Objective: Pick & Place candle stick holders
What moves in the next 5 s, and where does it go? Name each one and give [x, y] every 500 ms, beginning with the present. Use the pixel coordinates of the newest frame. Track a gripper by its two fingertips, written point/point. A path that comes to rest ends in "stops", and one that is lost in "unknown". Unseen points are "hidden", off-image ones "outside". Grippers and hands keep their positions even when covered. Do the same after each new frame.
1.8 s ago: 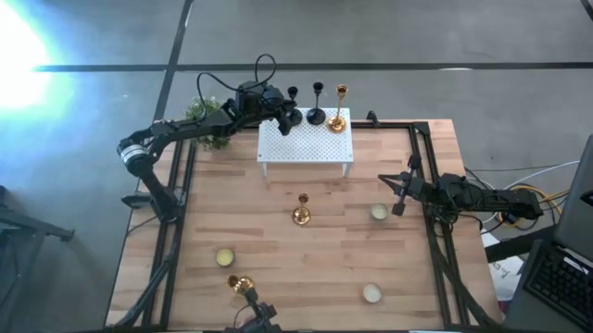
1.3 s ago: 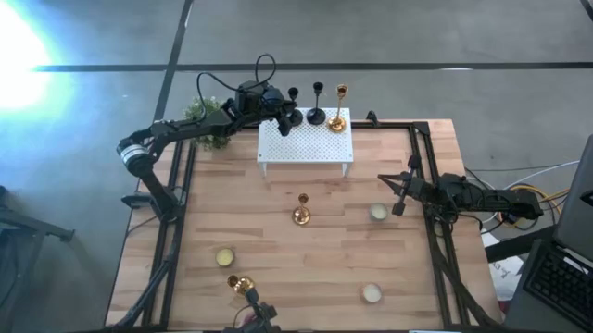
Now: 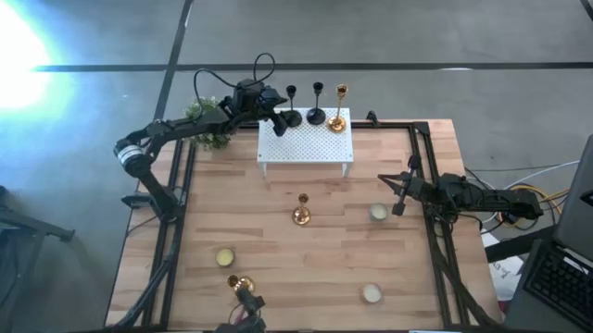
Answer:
gold candlestick holder: [301, 211] [301, 211] [301, 211] [301, 211] [301, 211] [301, 211] [301, 211] [301, 210] [300, 207] [300, 205] [295, 192]
robot's left gripper: [286, 97]/[292, 107] [268, 96]/[275, 106] [257, 107]/[262, 118] [269, 145]/[268, 157] [274, 177]/[270, 189] [286, 193]/[282, 205] [302, 201]/[298, 212] [309, 200]/[305, 210] [307, 205]/[307, 205] [306, 203]/[306, 203] [298, 184]/[298, 184]

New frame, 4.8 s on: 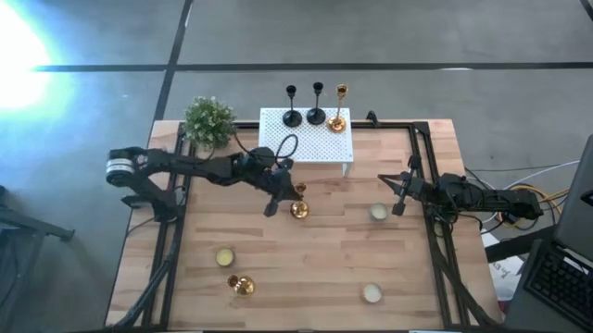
gold candlestick holder: [299, 203] [287, 175] [275, 146] [267, 122] [272, 117] stops
robot's left gripper: [304, 194]/[304, 194] [288, 162]/[288, 162] [272, 132]/[272, 132] [264, 110]/[264, 110] [272, 106]/[272, 106] [271, 102]/[272, 102] [271, 103]/[271, 103] [271, 104]/[271, 104] [270, 107]/[272, 109] [267, 104]/[272, 110] [251, 104]/[260, 114]

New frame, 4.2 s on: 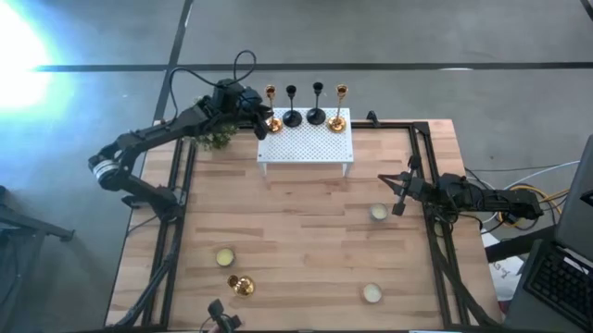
robot's left gripper: [270, 106]/[272, 110] [260, 102]/[268, 110] [244, 107]/[253, 117] [226, 115]/[234, 126] [219, 119]/[227, 131] [234, 140]/[236, 152] [226, 165]/[227, 178] [220, 195]/[220, 208] [222, 212]/[222, 223] [232, 225]/[230, 235] [224, 235]/[224, 248]

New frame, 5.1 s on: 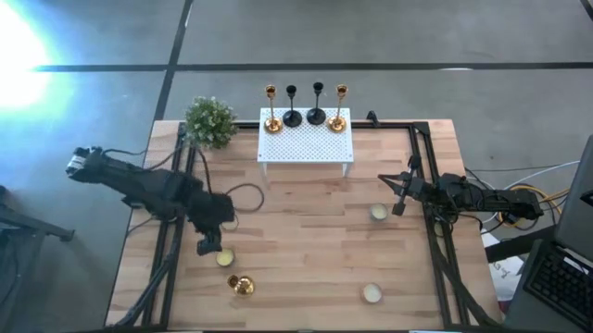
robot's left gripper: [223, 237]/[224, 250] [222, 241]/[223, 255] [225, 242]/[226, 257] [226, 241]/[228, 258] [226, 247]/[228, 264] [227, 247]/[229, 264] stops

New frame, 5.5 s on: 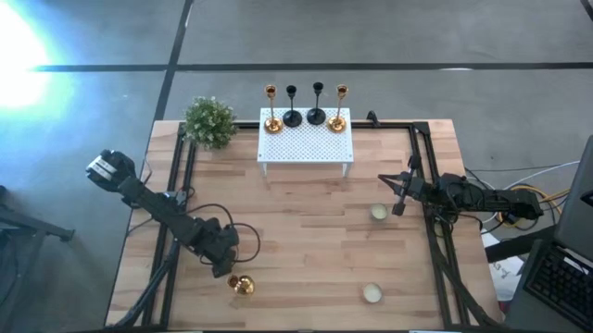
yellow candle in glass: hidden hidden hidden [244, 225] [258, 198] [275, 170] [284, 162] [292, 154] [300, 147] [302, 143] [305, 139]
robot's left gripper: [228, 247]/[233, 263] [229, 247]/[232, 264] [231, 238]/[234, 254] [243, 220]/[244, 236] [265, 185]/[267, 202] [283, 157]/[286, 174] [305, 150]/[307, 167] [304, 142]/[304, 160] [304, 132]/[302, 150] [305, 128]/[303, 144] [305, 127]/[304, 143]

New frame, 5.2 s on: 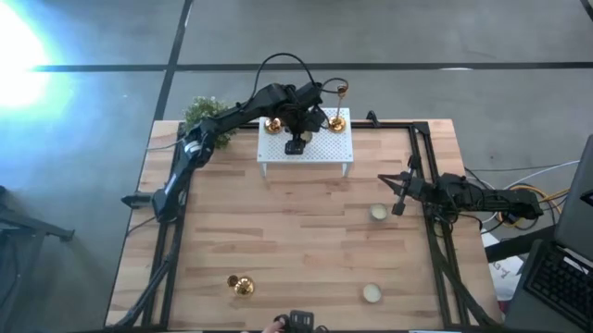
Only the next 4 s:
yellow candle in glass: [306, 137] [306, 137] [307, 135] [308, 138] [308, 138] [308, 142] [307, 147] [306, 151] [306, 154]
robot's left gripper: [305, 127]/[303, 143] [305, 127]/[303, 143] [305, 127]/[305, 143] [306, 129]/[306, 145] [304, 130]/[309, 145] [305, 133]/[305, 149] [310, 138]/[305, 153] [314, 144]/[305, 159] [313, 144]/[304, 159]

